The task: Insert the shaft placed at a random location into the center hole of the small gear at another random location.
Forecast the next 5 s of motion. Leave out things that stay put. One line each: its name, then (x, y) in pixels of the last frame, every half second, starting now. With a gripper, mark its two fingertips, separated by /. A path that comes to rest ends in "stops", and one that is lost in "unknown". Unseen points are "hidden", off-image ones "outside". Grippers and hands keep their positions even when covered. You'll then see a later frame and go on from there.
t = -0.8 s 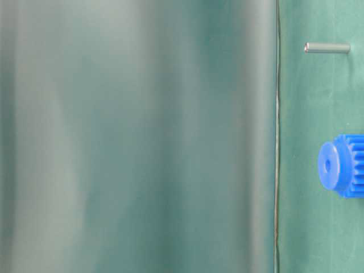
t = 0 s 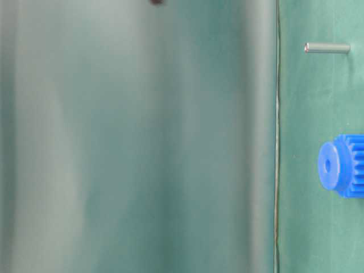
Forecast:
silver metal shaft: (327, 48) (327, 48) (327, 48) (327, 48) (310, 53) (280, 57) (275, 82) (282, 117) (288, 148) (292, 167) (294, 168)
black robot gripper: outside (301, 51)/(284, 49) (313, 54)/(295, 50) (315, 54)/(304, 52) (294, 58)/(290, 57) (265, 63)/(261, 61) (258, 88)/(255, 86) (265, 124)/(262, 121) (271, 155)/(268, 153) (275, 175)/(272, 173) (276, 176)/(273, 174)

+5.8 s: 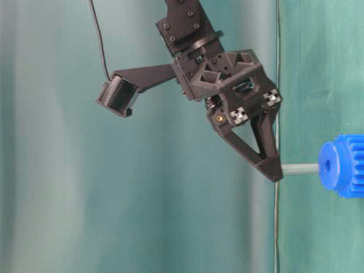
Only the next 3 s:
silver metal shaft: (296, 169) (300, 168) (303, 167) (307, 167) (324, 166) hidden hidden
black robot gripper: (278, 177)/(274, 175) (282, 177)/(278, 175) (286, 177)/(282, 174) (290, 176)/(287, 174) (310, 175)/(306, 173) (324, 173)/(319, 171) (325, 173)/(317, 171)

